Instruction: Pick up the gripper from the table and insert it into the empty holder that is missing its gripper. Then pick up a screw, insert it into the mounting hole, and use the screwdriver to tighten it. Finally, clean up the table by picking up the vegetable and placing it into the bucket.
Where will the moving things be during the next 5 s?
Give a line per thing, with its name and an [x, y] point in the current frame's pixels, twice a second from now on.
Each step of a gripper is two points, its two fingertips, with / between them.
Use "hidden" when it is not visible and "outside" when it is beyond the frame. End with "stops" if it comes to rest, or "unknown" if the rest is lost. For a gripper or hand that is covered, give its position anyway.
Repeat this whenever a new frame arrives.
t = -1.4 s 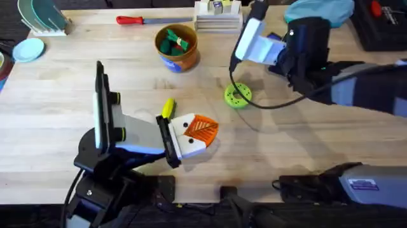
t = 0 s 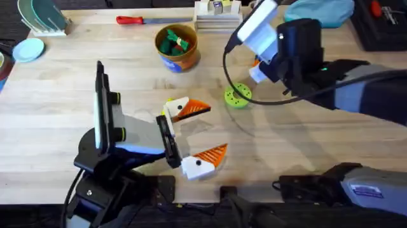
yellow toy corn: [169, 110] [169, 110] [169, 110] [169, 110] [169, 110] [169, 110] [164, 109] [157, 96] [159, 75] [168, 54] [174, 44]
left gripper: [211, 108]/[228, 144] [192, 106]/[215, 131] [166, 104]/[198, 114] [154, 104]/[189, 107] [154, 104]/[189, 107] [155, 103]/[189, 106] [160, 102]/[178, 106] [162, 89]/[171, 96] [165, 68]/[176, 75] [171, 48]/[180, 54] [167, 30]/[187, 34]
right gripper: [261, 56]/[255, 62] [262, 54]/[256, 60] [262, 54]/[256, 60] [262, 54]/[256, 60] [262, 54]/[256, 60] [262, 54]/[256, 60] [262, 54]/[256, 60] [262, 54]/[256, 60] [262, 54]/[256, 60] [262, 54]/[256, 60] [267, 47]/[257, 59]

